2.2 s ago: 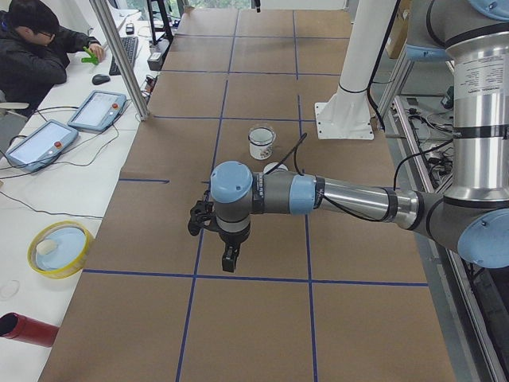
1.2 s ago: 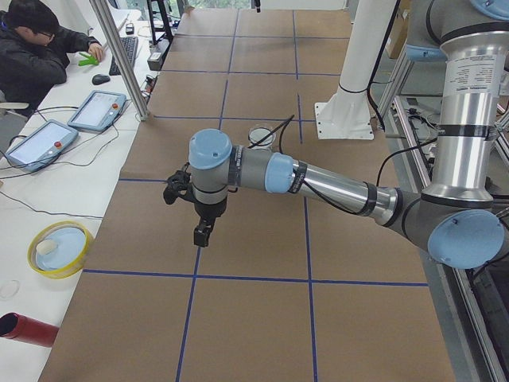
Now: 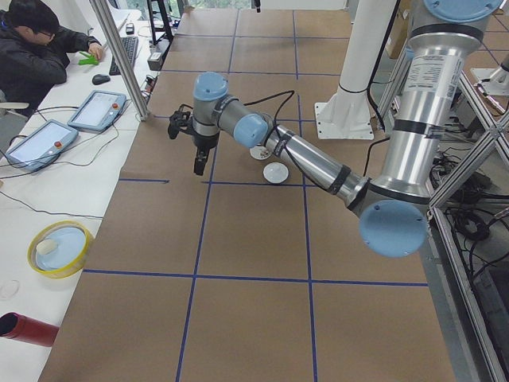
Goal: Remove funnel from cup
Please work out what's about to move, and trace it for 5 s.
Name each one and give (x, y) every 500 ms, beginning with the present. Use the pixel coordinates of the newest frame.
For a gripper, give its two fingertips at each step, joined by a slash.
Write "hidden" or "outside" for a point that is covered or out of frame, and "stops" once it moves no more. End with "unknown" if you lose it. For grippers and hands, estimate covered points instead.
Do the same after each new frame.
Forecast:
clear glass funnel: hidden hidden (262, 135) (262, 135) (258, 124) (254, 111) (231, 108) (191, 121) (176, 136) (179, 143) (181, 149)
robot's left gripper: (204, 166)/(209, 146) (238, 127)/(235, 111) (258, 129)/(254, 116) (261, 132)/(258, 123) (261, 127)/(261, 127) (259, 105)/(259, 104) (222, 92)/(222, 92) (183, 110)/(182, 109) (165, 130)/(165, 129) (174, 138)/(173, 137) (177, 140)/(174, 136)

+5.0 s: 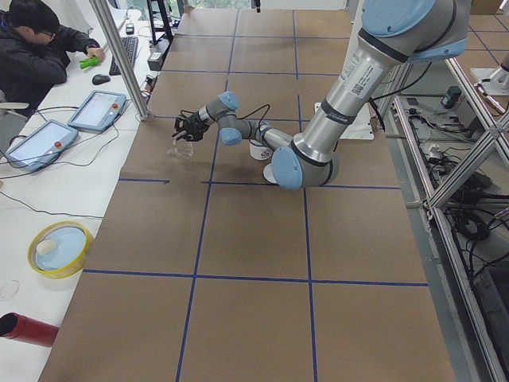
white round lid: (275, 173) (275, 173) (275, 173) (275, 173) (275, 173) (275, 173) (275, 173) (275, 173) (274, 167) (272, 154) (269, 141)
robot's left gripper: (177, 139)/(174, 137) (185, 135)/(173, 119) (207, 121)/(199, 102) (243, 139)/(238, 120) (264, 151)/(261, 133) (273, 169)/(271, 153) (275, 175)/(274, 159) (276, 175)/(275, 160) (276, 171)/(275, 164) (277, 162)/(276, 155) (276, 140)/(276, 134)

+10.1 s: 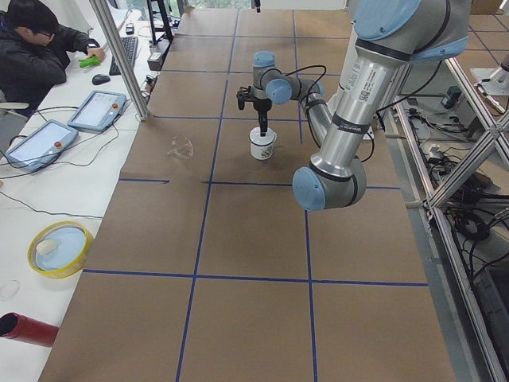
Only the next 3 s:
robot's left gripper: (263, 136)/(262, 123) (248, 139)/(251, 124) (219, 175)/(228, 157) (223, 247)/(231, 222) (232, 271)/(238, 242) (239, 275)/(243, 245) (238, 274)/(243, 245)

